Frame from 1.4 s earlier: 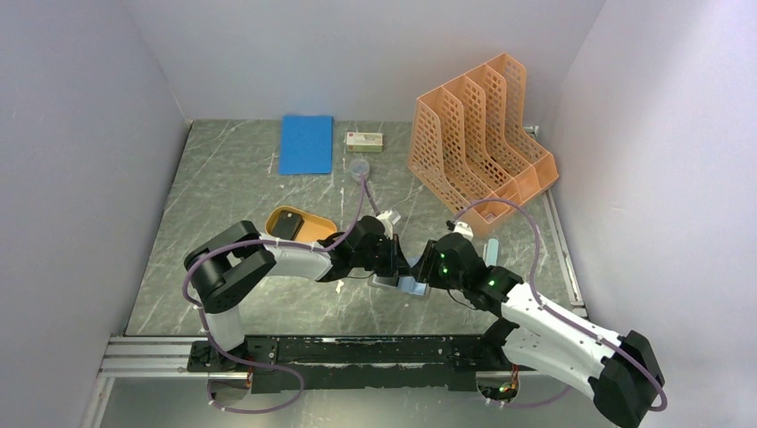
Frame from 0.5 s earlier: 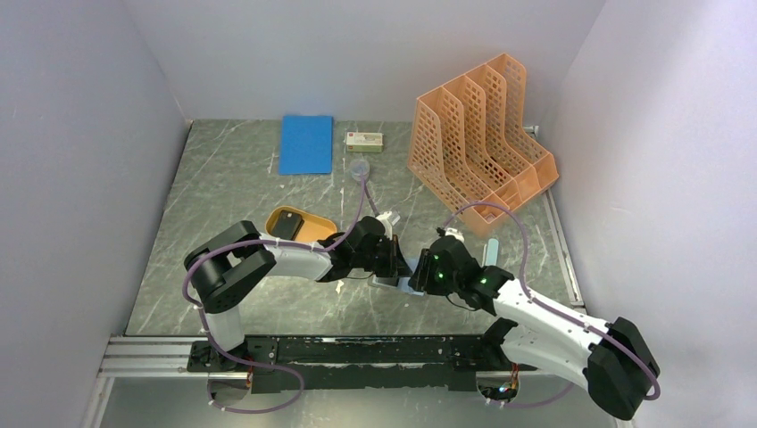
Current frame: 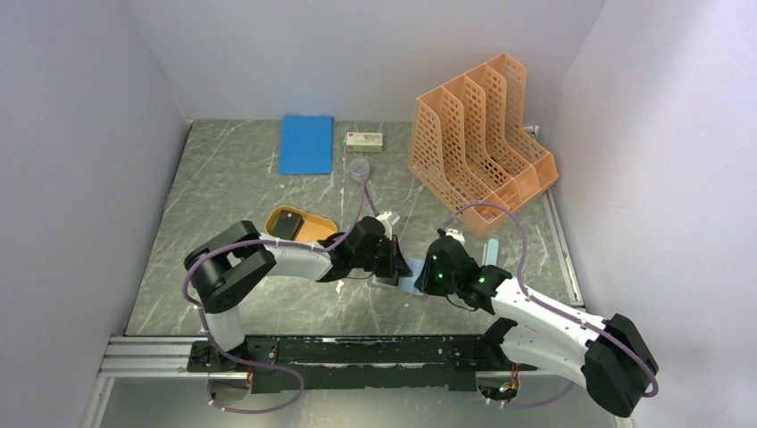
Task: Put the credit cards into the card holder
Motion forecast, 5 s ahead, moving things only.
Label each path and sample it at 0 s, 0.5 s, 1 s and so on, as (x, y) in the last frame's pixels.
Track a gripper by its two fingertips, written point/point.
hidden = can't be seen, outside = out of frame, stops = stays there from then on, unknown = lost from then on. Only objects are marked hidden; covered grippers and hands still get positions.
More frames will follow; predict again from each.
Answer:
robot's left gripper: (412, 275)/(412, 275) (408, 276)/(409, 276) (405, 277)/(413, 279) (399, 275)/(408, 278) (387, 271)/(397, 275) (384, 272)/(398, 280) (389, 274)/(402, 283) (390, 273)/(402, 283) (381, 270)/(392, 276) (373, 271)/(383, 275) (366, 285)/(374, 287)
robot's right gripper: (417, 283)/(420, 284) (421, 286)/(421, 286) (416, 281)/(416, 281) (414, 278)/(414, 278) (414, 278)/(414, 278) (408, 277)/(408, 277) (406, 276)/(406, 276) (405, 276)/(405, 276) (412, 273)/(417, 276) (413, 279)/(421, 283) (407, 277)/(411, 279)

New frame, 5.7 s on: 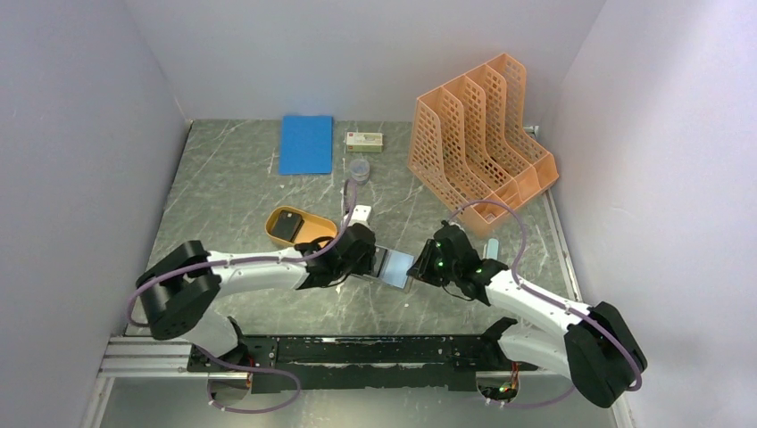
robot's left gripper: (365, 258)/(376, 260) (398, 263)/(411, 271) (391, 269)/(401, 275) (396, 268)/(397, 269) (391, 270)/(391, 270) (383, 275)/(396, 282) (387, 276)/(402, 284) (393, 274)/(395, 275) stops
robot's right gripper: (409, 272)/(415, 274) (419, 274)/(425, 276) (423, 276)/(429, 278) (424, 276)/(430, 278) (413, 276)/(417, 277) (413, 273)/(417, 274) (417, 273)/(422, 275) (417, 273)/(423, 275) (413, 277)/(417, 278) (407, 278)/(410, 279) (403, 277)/(407, 278)

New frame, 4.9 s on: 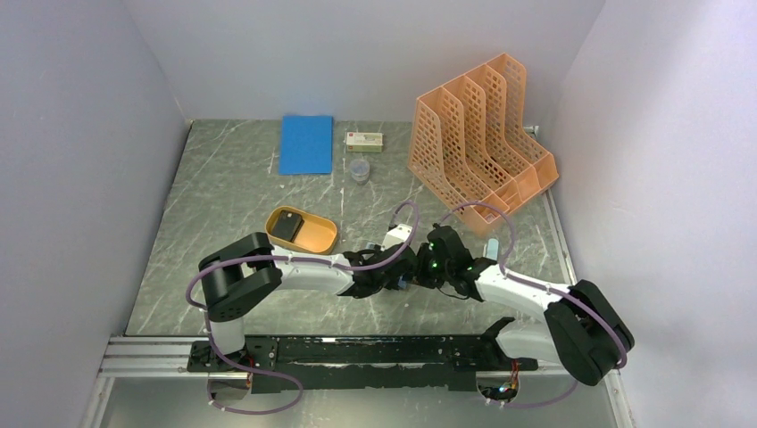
grey and light blue card holder: (382, 268) (380, 268) (374, 270) (371, 270) (364, 270) stops
robot's left gripper: (392, 274)/(393, 274) (390, 275)/(390, 275) (378, 277)/(382, 279) (372, 273)/(385, 278) (359, 266)/(376, 270) (344, 266)/(362, 268) (337, 260)/(356, 259) (336, 257)/(354, 256) (339, 264)/(352, 263) (344, 267)/(350, 266) (317, 245)/(334, 243)
robot's right gripper: (404, 277)/(407, 278) (397, 274)/(402, 276) (394, 274)/(400, 276) (386, 274)/(397, 277) (374, 270)/(388, 273) (371, 275)/(390, 276) (363, 270)/(387, 270) (359, 276)/(384, 273) (359, 277)/(384, 273) (359, 265)/(374, 263) (338, 246)/(355, 244)

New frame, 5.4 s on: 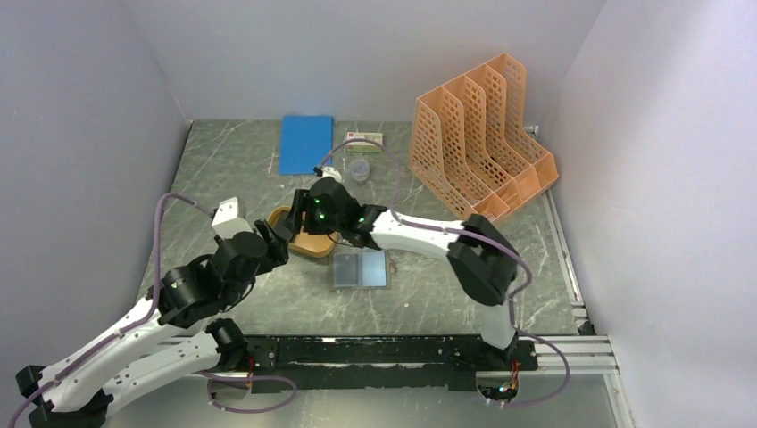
orange oval tray: (302, 232) (300, 232) (300, 232) (300, 232) (302, 232) (305, 231) (318, 223) stops
black credit card: (286, 226) (285, 227) (285, 227) (285, 227) hidden hidden (304, 221) stops
robot's left gripper: (264, 247)/(286, 240) (254, 250)/(281, 242) (254, 252)/(284, 243) (255, 254)/(284, 246) (255, 255)/(285, 246) (268, 237)/(296, 229) (274, 225)/(297, 217) (285, 222)/(296, 217) (289, 217)/(305, 211) (282, 212)/(289, 210) (277, 220)/(290, 217)
robot's right gripper: (285, 224)/(305, 224) (278, 222)/(301, 227) (283, 226)/(304, 231) (292, 226)/(303, 228) (305, 230)/(312, 231) (308, 227)/(317, 229) (330, 208)/(340, 209) (310, 213)/(327, 214) (309, 217)/(329, 220) (319, 216)/(337, 219) (319, 216)/(337, 219)

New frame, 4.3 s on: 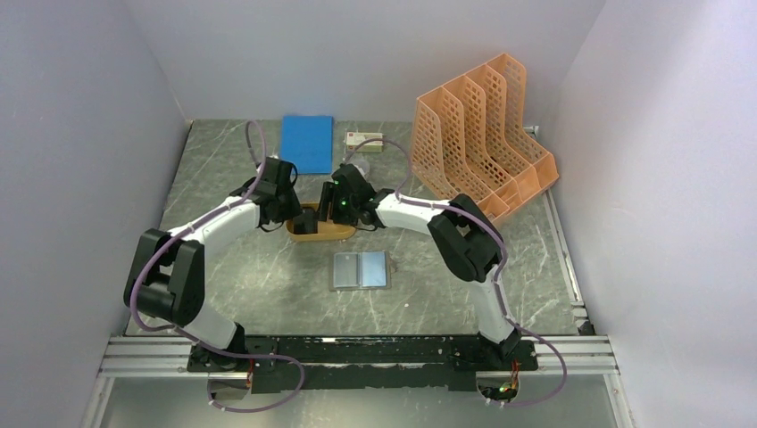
black credit card: (305, 221) (306, 221) (307, 220) (308, 220) (310, 220) (312, 220) (318, 219) (318, 215) (336, 208) (358, 229) (372, 260)
robot's left gripper: (290, 215)/(299, 212) (276, 216)/(289, 212) (278, 223)/(291, 220) (284, 226)/(296, 224) (285, 227)/(297, 224) (284, 227)/(296, 225) (284, 227)/(295, 225) (281, 227)/(297, 224) (261, 202)/(294, 192) (266, 218)/(297, 210) (312, 263)/(337, 262)
robot's right gripper: (316, 217)/(335, 220) (319, 216)/(337, 219) (318, 216)/(337, 219) (315, 217)/(334, 219) (316, 221)/(325, 222) (322, 220)/(323, 221) (326, 221)/(328, 222) (326, 213)/(326, 213) (341, 203)/(341, 203) (368, 213)/(368, 213) (392, 265)/(392, 265)

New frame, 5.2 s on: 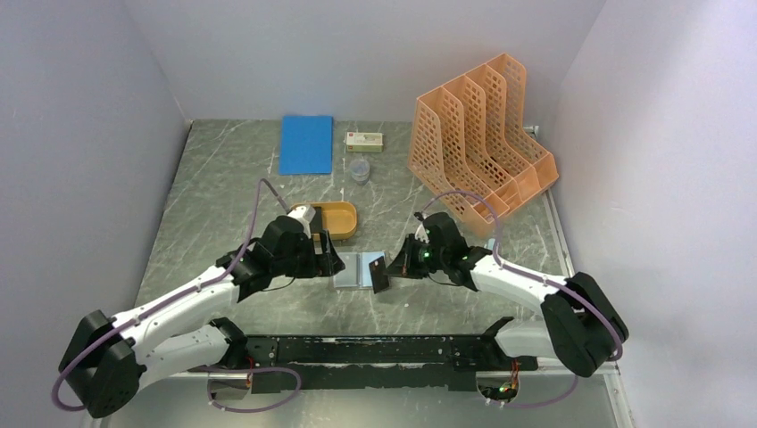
black credit card: (378, 274) (370, 270) (366, 270) (365, 270) (365, 270) (362, 270) (360, 270) (358, 271) (353, 273) stops
robot's left gripper: (318, 267)/(343, 265) (314, 265)/(335, 261) (312, 273)/(331, 269) (312, 278)/(329, 273) (315, 275)/(331, 271) (322, 274)/(335, 271) (324, 275)/(335, 272) (325, 276)/(335, 273) (325, 277)/(334, 274) (318, 282)/(326, 280) (320, 281)/(325, 280)
robot's right gripper: (386, 272)/(386, 272) (377, 265)/(377, 265) (374, 267)/(374, 267) (373, 268)/(373, 268) (373, 268)/(373, 268) (370, 267)/(370, 267) (371, 265)/(371, 265) (366, 270)/(366, 270) (360, 273)/(360, 273) (355, 272)/(364, 275) (349, 273)/(360, 276)

